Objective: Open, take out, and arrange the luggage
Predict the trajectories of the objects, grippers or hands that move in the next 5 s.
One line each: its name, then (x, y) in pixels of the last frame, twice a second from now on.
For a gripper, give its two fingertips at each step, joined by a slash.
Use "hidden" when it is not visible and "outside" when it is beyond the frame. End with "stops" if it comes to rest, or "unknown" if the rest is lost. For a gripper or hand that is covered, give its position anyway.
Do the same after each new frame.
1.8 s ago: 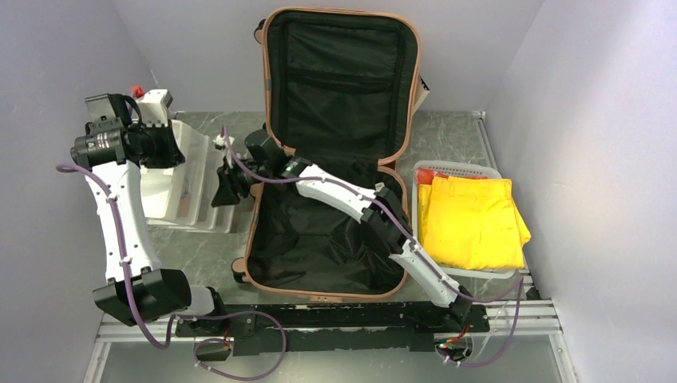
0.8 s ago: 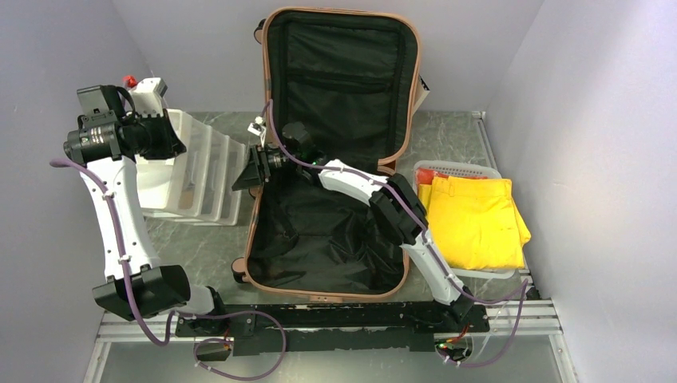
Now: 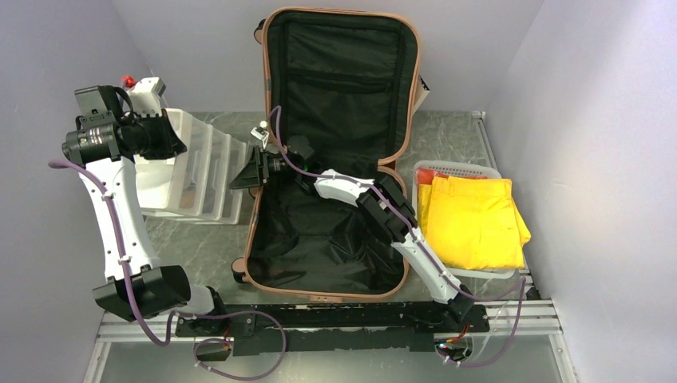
white plastic drawer organizer: (184, 167) (187, 174) (188, 177) stops
long white box: hidden hidden hidden (385, 207) (385, 207) (385, 207) (382, 205) (377, 200) (358, 184) (293, 178) (234, 175)
robot's right gripper: (229, 187)/(231, 188) (233, 187)/(235, 191) (245, 182)/(245, 187) (253, 188)/(254, 191) (272, 199)/(282, 196) (331, 184)/(347, 165) (378, 218)/(392, 197) (379, 216)/(386, 206) (357, 187)/(360, 182) (269, 176)/(271, 168) (229, 181)/(231, 174)

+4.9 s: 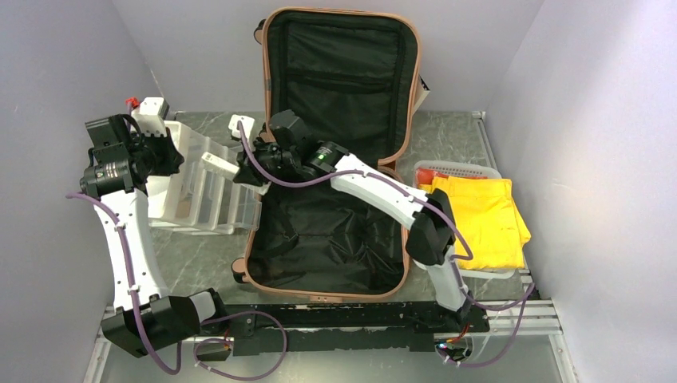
white plastic drawer organizer: (191, 178) (191, 178) (191, 179) (191, 179) (191, 179) (188, 178) (184, 177) (181, 176) (179, 176) (174, 173) (170, 171)
long white box: (235, 172) (225, 191) (216, 210) (215, 235) (218, 255) hidden hidden hidden hidden hidden hidden
robot's left gripper: (181, 157)/(182, 157) (180, 157)/(181, 157) (180, 159)/(181, 159) (180, 158)/(181, 158) (180, 158)/(181, 159) (179, 158)/(180, 158) (179, 153)/(180, 153) (177, 150)/(178, 150) (175, 153)/(176, 153) (172, 146)/(173, 145) (174, 141)/(175, 141)
robot's right gripper: (233, 180)/(235, 173) (210, 183)/(212, 177) (204, 193)/(210, 175) (207, 195)/(213, 165) (230, 272)/(213, 238) (234, 289)/(214, 261) (217, 281)/(203, 254) (218, 274)/(200, 249) (222, 270)/(202, 247) (228, 267)/(209, 244) (231, 269)/(212, 245)

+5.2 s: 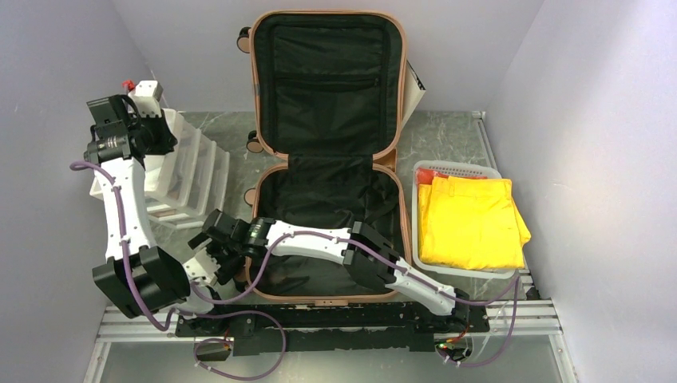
black-lined pink suitcase: (327, 157) (327, 157) (327, 157) (330, 167) (329, 179) (327, 179) (330, 175) (332, 168) (335, 161) stops
white plastic basket: (462, 219) (462, 219) (462, 219) (471, 216) (479, 214) stops
folded yellow garment: (473, 223) (473, 223) (473, 223) (481, 219) (490, 215) stops
robot's left gripper: (174, 139)/(175, 139) (174, 140)/(175, 140) (173, 141)/(174, 141) (169, 142)/(169, 142) (180, 138)/(181, 138) (186, 133)/(188, 134) (177, 134)/(185, 135) (183, 139)/(211, 144) (183, 135)/(216, 146) (172, 149)/(206, 163) (184, 162)/(211, 176)
robot's right gripper: (226, 266)/(207, 243) (227, 257)/(206, 237) (225, 251)/(203, 233) (243, 243)/(219, 222) (257, 279)/(231, 251) (259, 253)/(248, 220) (252, 212)/(251, 181) (260, 181)/(264, 152) (257, 180)/(262, 151) (254, 173)/(260, 138) (268, 208)/(276, 181)

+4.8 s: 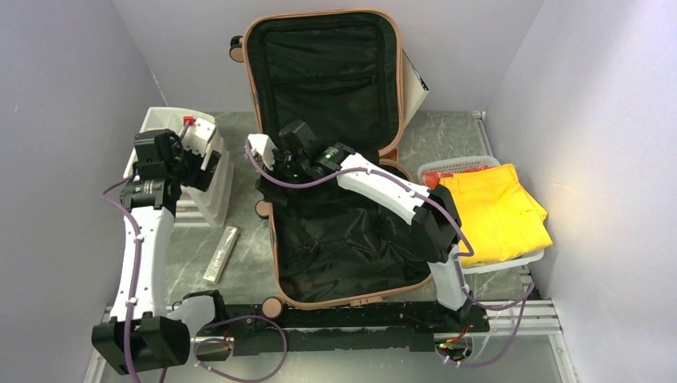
white plastic drawer organizer: (180, 167) (180, 167) (178, 161) (176, 155) stops
long white box: (221, 255) (221, 255) (221, 255) (221, 255) (221, 255) (221, 255) (220, 254) (218, 253) (265, 247) (314, 240) (364, 233)
robot's left gripper: (179, 158)/(209, 171) (195, 169)/(209, 177) (200, 170)/(201, 171) (190, 163)/(197, 166) (182, 140)/(214, 160) (209, 224)/(230, 246) (214, 236)/(232, 256) (224, 244)/(230, 251) (232, 183)/(233, 185) (335, 166)/(342, 195) (238, 99)/(265, 123)
robot's right gripper: (264, 200)/(271, 172) (257, 204)/(268, 179) (235, 206)/(251, 193) (233, 216)/(243, 198) (284, 215)/(284, 181) (343, 218)/(344, 184) (354, 214)/(356, 180) (356, 212)/(358, 179) (364, 200)/(371, 168) (401, 166)/(423, 142) (361, 174)/(372, 142)

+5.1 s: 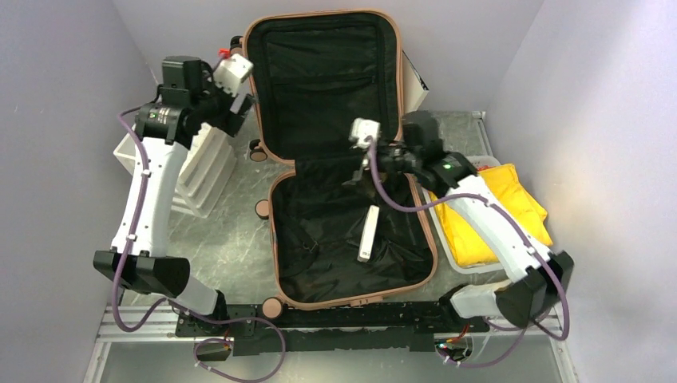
long white box: (368, 233) (368, 233) (368, 233) (368, 233) (368, 233) (368, 233) (368, 233) (365, 234) (358, 234) stops
robot's left gripper: (214, 98)/(244, 119) (194, 120)/(221, 136) (198, 142)/(216, 152) (206, 146)/(207, 146) (194, 144)/(195, 144) (193, 151)/(194, 152) (196, 154)/(197, 154) (193, 148)/(194, 148) (189, 147)/(189, 148) (186, 143)/(186, 143) (187, 138)/(188, 138)
robot's right gripper: (344, 182)/(352, 149) (319, 210)/(321, 177) (320, 210)/(323, 177) (305, 218)/(304, 184) (254, 230)/(247, 195) (237, 238)/(221, 209) (233, 222)/(219, 199) (220, 211)/(210, 191) (207, 195)/(199, 178) (223, 214)/(210, 188) (232, 233)/(225, 202)

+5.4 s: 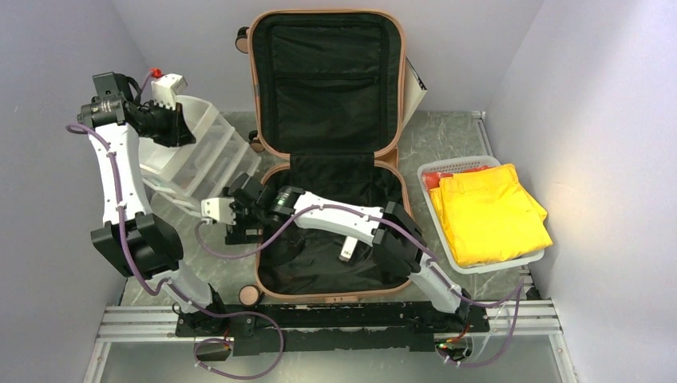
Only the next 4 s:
white plastic drawer organizer: (190, 160) (189, 160) (188, 160) (187, 164) (185, 169) (184, 173) (181, 178) (176, 187) (171, 194)
robot's left gripper: (194, 138)/(195, 138) (198, 137)/(199, 137) (195, 135)/(196, 136) (192, 136)/(193, 136) (186, 139)/(187, 139) (177, 138)/(178, 138) (171, 143)/(172, 143) (163, 151)/(164, 151) (166, 153)/(166, 153)
robot's right gripper: (246, 235)/(244, 203) (255, 205)/(264, 178) (224, 194)/(242, 177) (230, 184)/(247, 180) (225, 179)/(239, 181) (218, 179)/(231, 185) (219, 178)/(228, 191) (220, 178)/(228, 193) (215, 179)/(221, 193)

